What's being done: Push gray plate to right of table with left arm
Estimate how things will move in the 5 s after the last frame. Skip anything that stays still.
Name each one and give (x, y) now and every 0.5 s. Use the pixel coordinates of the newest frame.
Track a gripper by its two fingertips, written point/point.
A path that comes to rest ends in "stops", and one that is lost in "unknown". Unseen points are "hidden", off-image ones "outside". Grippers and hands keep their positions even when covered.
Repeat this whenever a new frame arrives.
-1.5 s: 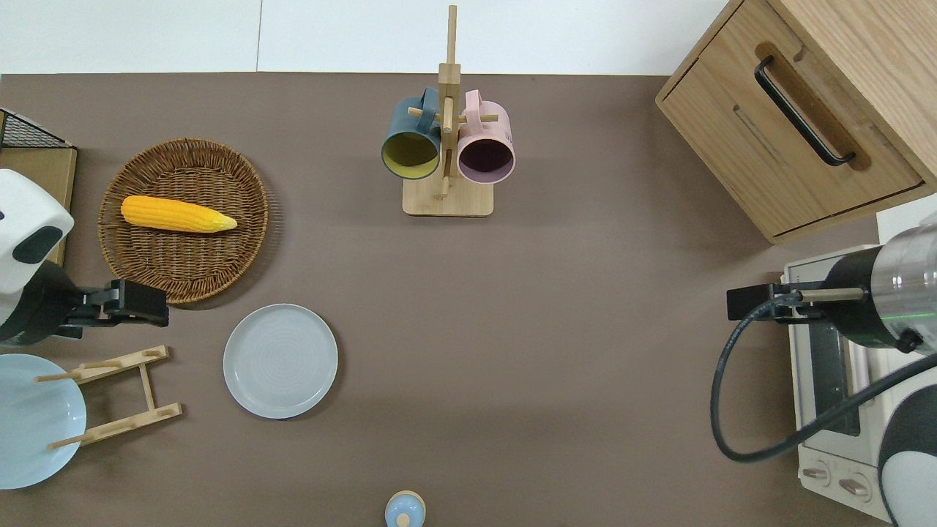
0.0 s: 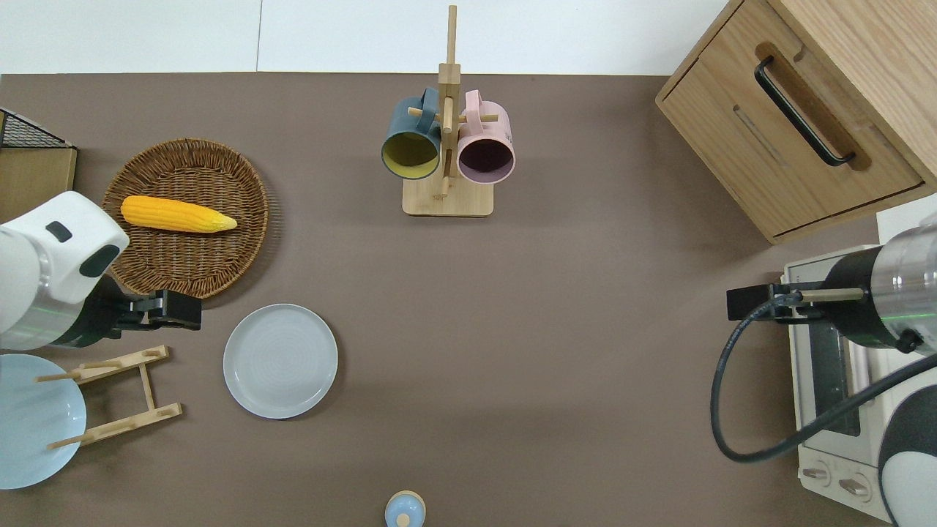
gray plate: (281, 360) (281, 360) (281, 360) (281, 360) (281, 360) (281, 367) (281, 378) (299, 384) (339, 384) (379, 383) (421, 381)
robot's left gripper: (195, 322)/(121, 330) (225, 336)/(163, 341) (232, 353)/(174, 358) (242, 366)/(189, 370) (248, 382)/(199, 386) (237, 391)/(221, 393) (231, 390)/(230, 390) (253, 389)/(251, 390) (309, 394)/(307, 394) (353, 398)/(351, 398) (385, 398)/(384, 398)

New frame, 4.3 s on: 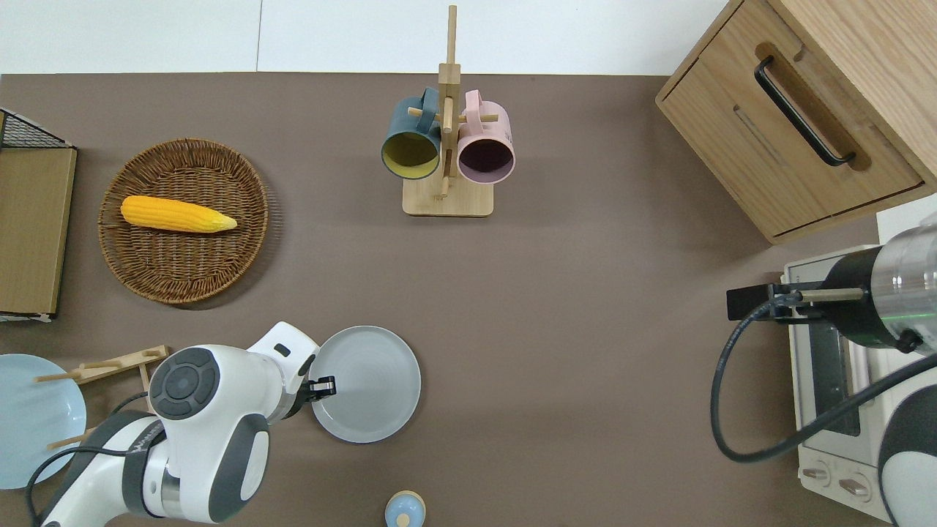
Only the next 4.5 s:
gray plate: (365, 384) (407, 382) (447, 380) (495, 378) (540, 371) (550, 369) stops
robot's left gripper: (337, 397)/(336, 397) (373, 398)/(372, 399) (418, 399)/(417, 400) (479, 398)/(477, 399) (503, 393)/(502, 394) (518, 386)/(491, 400) (495, 364)/(449, 391) (397, 327)/(343, 350) (296, 310)/(236, 325) (228, 296)/(156, 305)

